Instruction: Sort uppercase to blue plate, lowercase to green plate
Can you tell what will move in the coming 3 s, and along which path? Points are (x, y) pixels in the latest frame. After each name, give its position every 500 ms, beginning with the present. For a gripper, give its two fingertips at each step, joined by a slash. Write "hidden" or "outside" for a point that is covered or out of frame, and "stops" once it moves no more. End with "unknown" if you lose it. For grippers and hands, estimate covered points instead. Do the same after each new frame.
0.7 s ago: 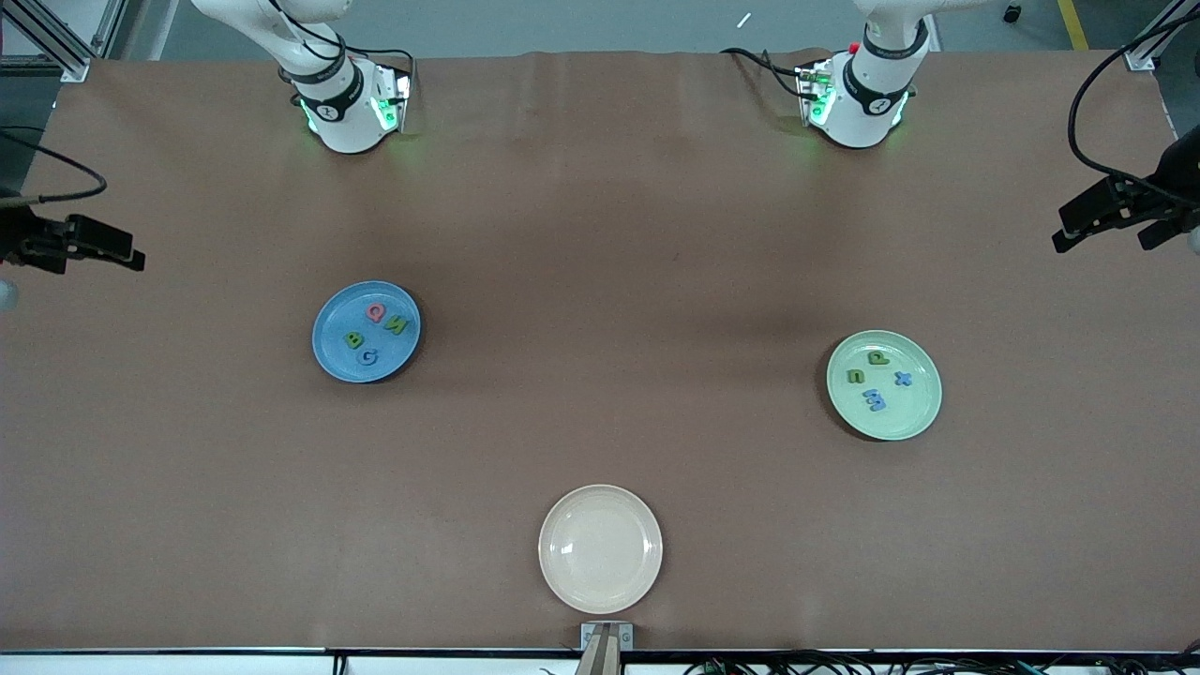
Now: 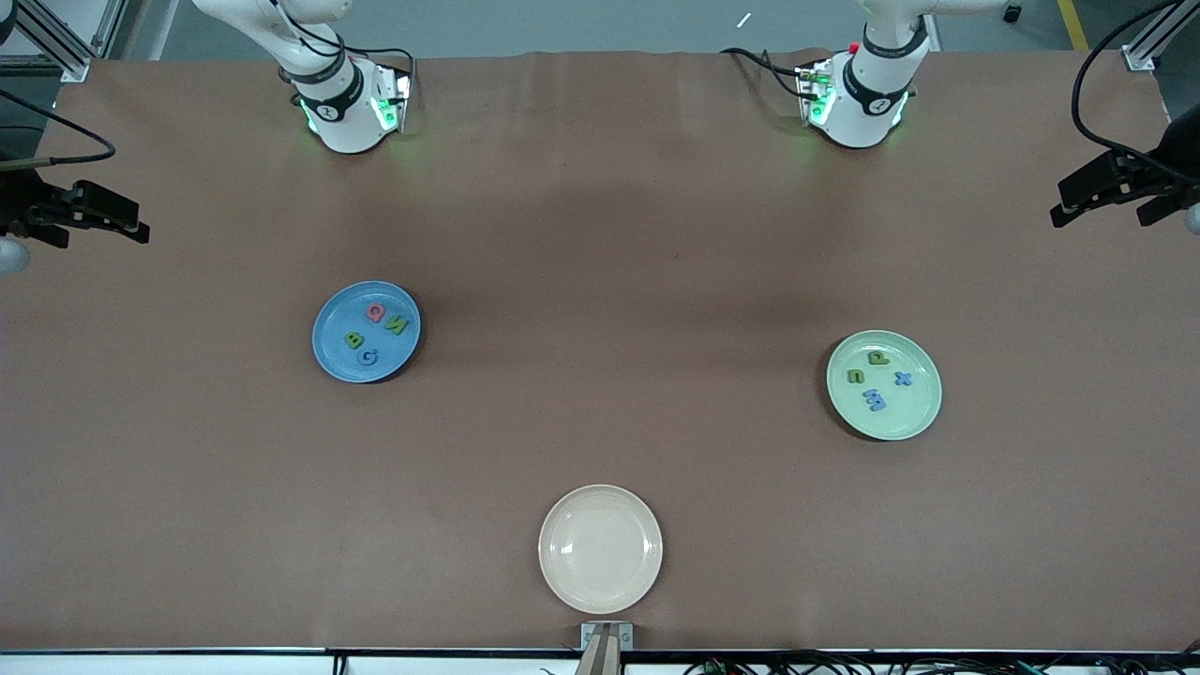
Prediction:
robot's right gripper: (72, 241)/(147, 237) (74, 237)/(150, 231) (55, 217)/(132, 213) (54, 203)/(132, 198) (53, 207)/(131, 202) (50, 213)/(129, 207) unknown

